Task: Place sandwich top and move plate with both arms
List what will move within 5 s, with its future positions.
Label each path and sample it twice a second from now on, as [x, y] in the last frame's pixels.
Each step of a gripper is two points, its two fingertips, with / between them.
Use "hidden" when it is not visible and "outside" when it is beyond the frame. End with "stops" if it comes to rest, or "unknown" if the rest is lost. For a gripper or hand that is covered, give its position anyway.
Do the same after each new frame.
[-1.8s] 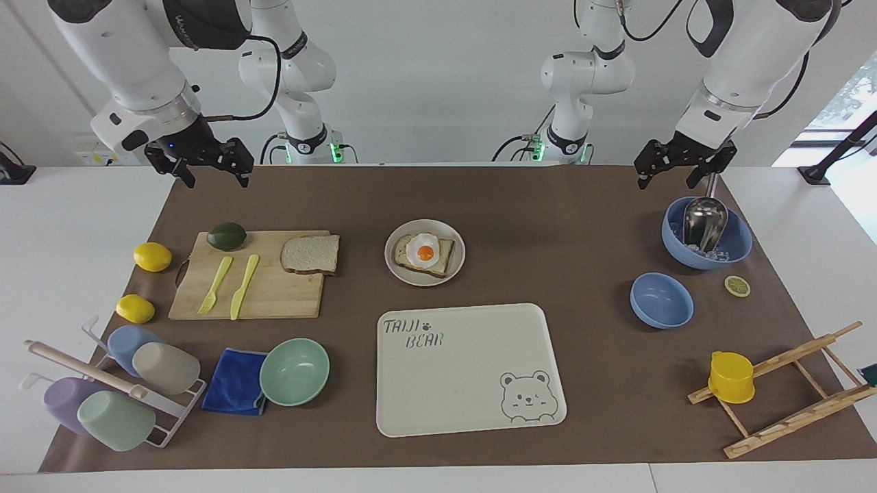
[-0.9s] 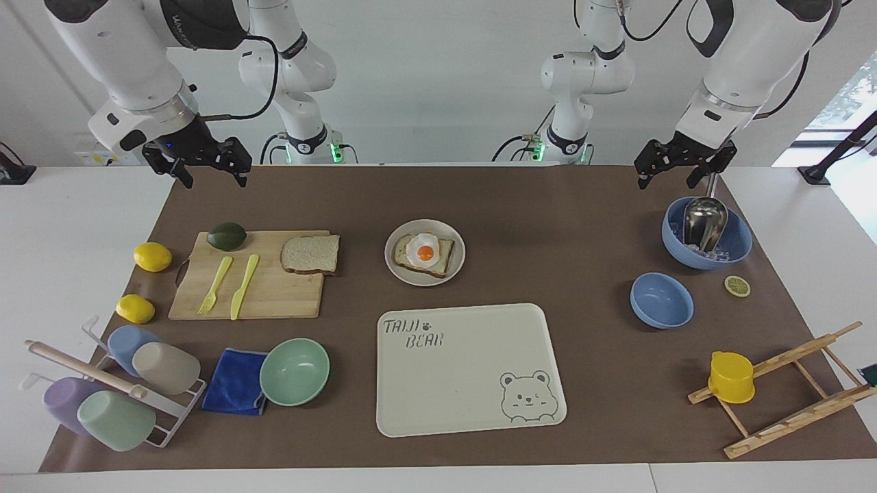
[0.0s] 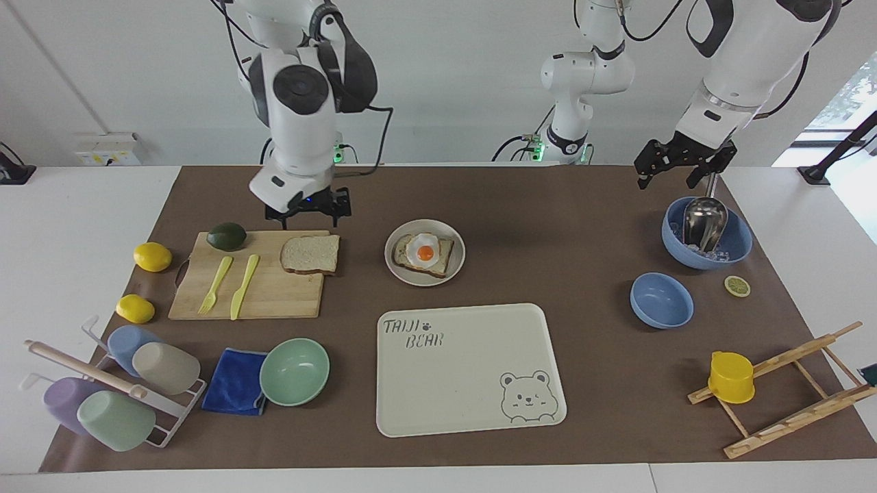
plain bread slice: [310, 253] [310, 253] [310, 253] [310, 253] [309, 254] [307, 255] [302, 255] [322, 250] [374, 245] [408, 244] [415, 246]
robot's right gripper: [311, 252]/[352, 253] [312, 263]/[349, 267] [308, 260]/[344, 264] [306, 257]/[341, 262] [307, 253]/[339, 258] [307, 250]/[337, 256] [316, 253]/[329, 255] [337, 245]/[340, 245] [393, 230]/[395, 230] [423, 230]/[425, 230] [431, 235]/[433, 235]

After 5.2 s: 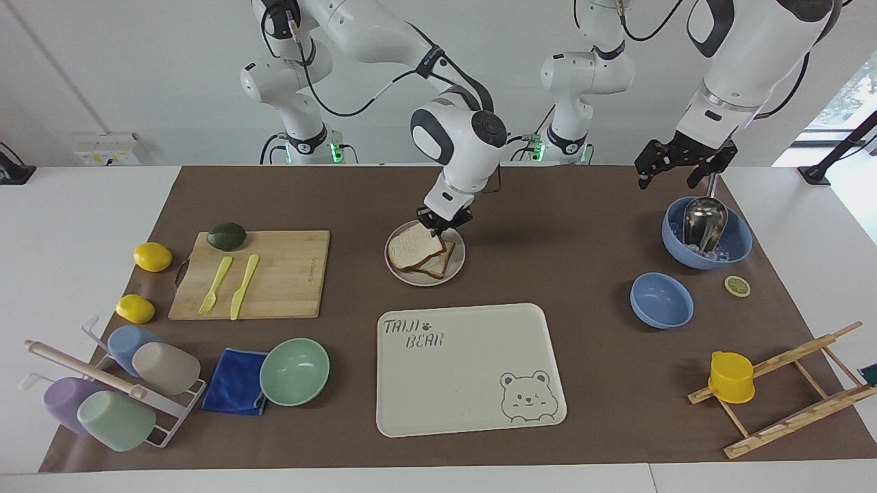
robot's left gripper: [645, 185]/[691, 183] [645, 185]/[691, 183] [645, 185]/[691, 183] [631, 194]/[676, 194] [583, 216]/[624, 216] [515, 249]/[553, 250] [480, 245]/[515, 249] [464, 241]/[497, 245] [458, 246]/[485, 249] [454, 245]/[476, 247] [458, 246]/[471, 246]
robot's right gripper: [433, 234]/[436, 234] [440, 236]/[449, 236] [394, 244]/[434, 247] [283, 203]/[327, 210] [228, 183]/[276, 184] [221, 180]/[269, 182] [204, 179]/[253, 181] [208, 179]/[257, 180] [193, 178]/[241, 181] stops

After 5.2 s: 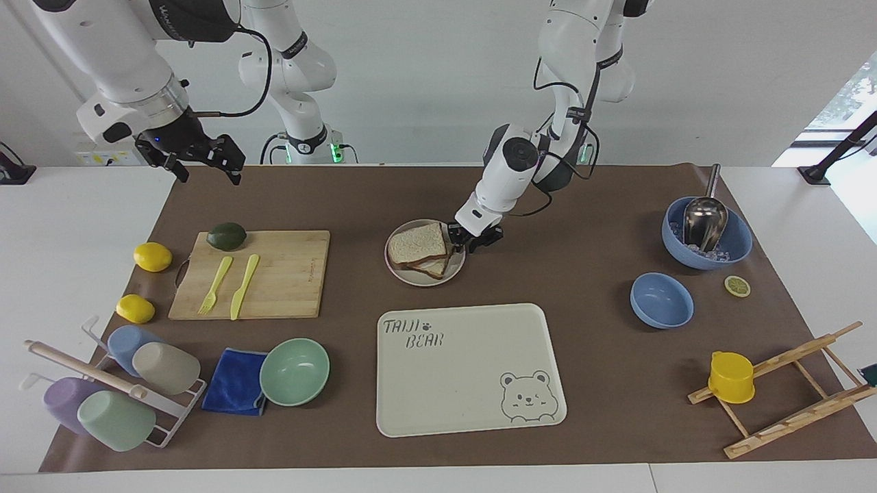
plain bread slice: [417, 245] [417, 245] [417, 245] [431, 255] [453, 282] [454, 322] [457, 342] [462, 347] stops
round white plate: [425, 252] [425, 252] [426, 253] [442, 264] [464, 289] [465, 327] [467, 347] [471, 352] stops
bread slice with fried egg: [425, 256] [425, 256] [426, 257] [441, 268] [462, 293] [463, 331] [466, 351] [469, 355] stops
robot's left gripper: [460, 246]/[469, 246] [463, 246]/[465, 246] [464, 246]/[465, 246] [487, 255]/[488, 255] [511, 280]/[513, 280] [507, 314]/[509, 314] [510, 329]/[511, 329] [513, 333]/[514, 333] [513, 334]/[514, 334] [514, 335]/[516, 334] [519, 331]/[546, 324]

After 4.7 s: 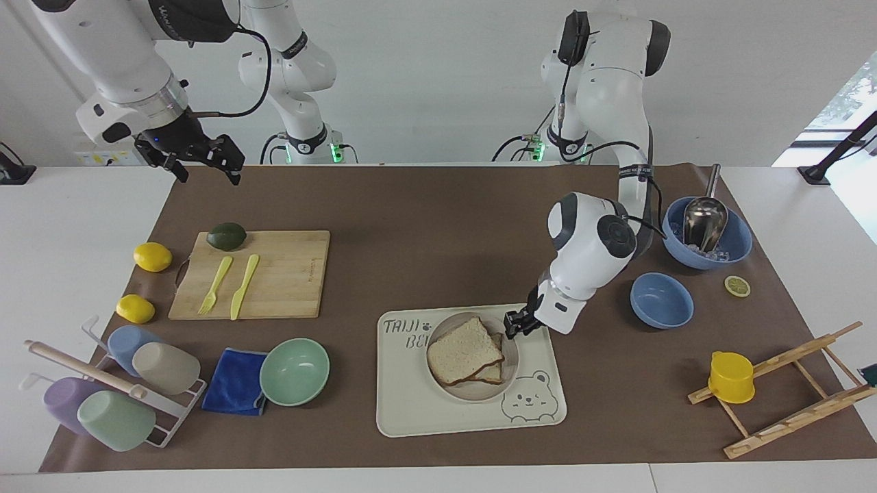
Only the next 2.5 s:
robot's left gripper: [511, 333]/[523, 329] [545, 322]/[578, 311] [604, 282]/[641, 269] [652, 209]/[694, 201] [652, 163]/[696, 157] [639, 174]/[683, 169]

